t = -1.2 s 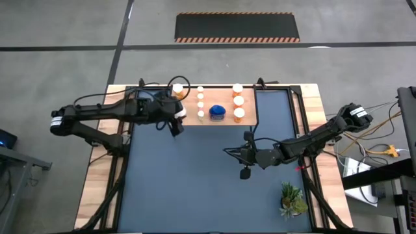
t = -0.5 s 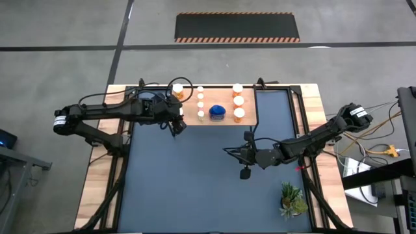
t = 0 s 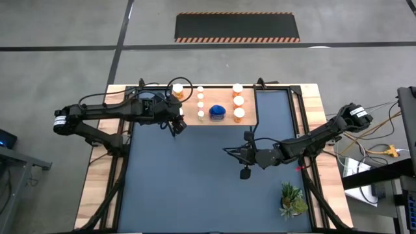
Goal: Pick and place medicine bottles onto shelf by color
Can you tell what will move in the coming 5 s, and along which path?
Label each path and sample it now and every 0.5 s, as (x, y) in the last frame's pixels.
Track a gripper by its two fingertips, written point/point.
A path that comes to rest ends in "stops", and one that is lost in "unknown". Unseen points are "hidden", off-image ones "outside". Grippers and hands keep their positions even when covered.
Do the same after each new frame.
robot's left gripper: (177, 107)/(183, 115) (175, 106)/(182, 116) (176, 110)/(178, 114) (178, 111)/(178, 111) (178, 109)/(178, 109) (178, 110)/(179, 111) (177, 111)/(177, 112) (177, 111)/(177, 112) (177, 115)/(177, 116) (175, 164)/(174, 165) (163, 150)/(163, 151)
robot's right gripper: (227, 153)/(227, 153) (227, 153)/(227, 153) (227, 153)/(227, 153) (227, 153)/(227, 153) (227, 152)/(227, 152) (227, 152)/(227, 152) (227, 152)/(227, 152) (227, 152)/(227, 152) (228, 162)/(228, 162) (237, 150)/(237, 150) (255, 141)/(255, 141)

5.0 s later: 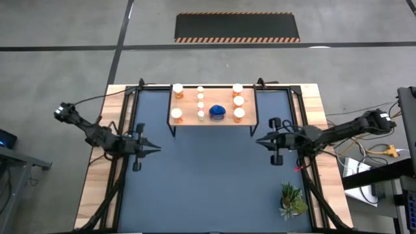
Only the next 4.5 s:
robot's right gripper: (255, 141)/(255, 141) (262, 139)/(262, 139) (259, 140)/(259, 140) (258, 131)/(258, 131) stops

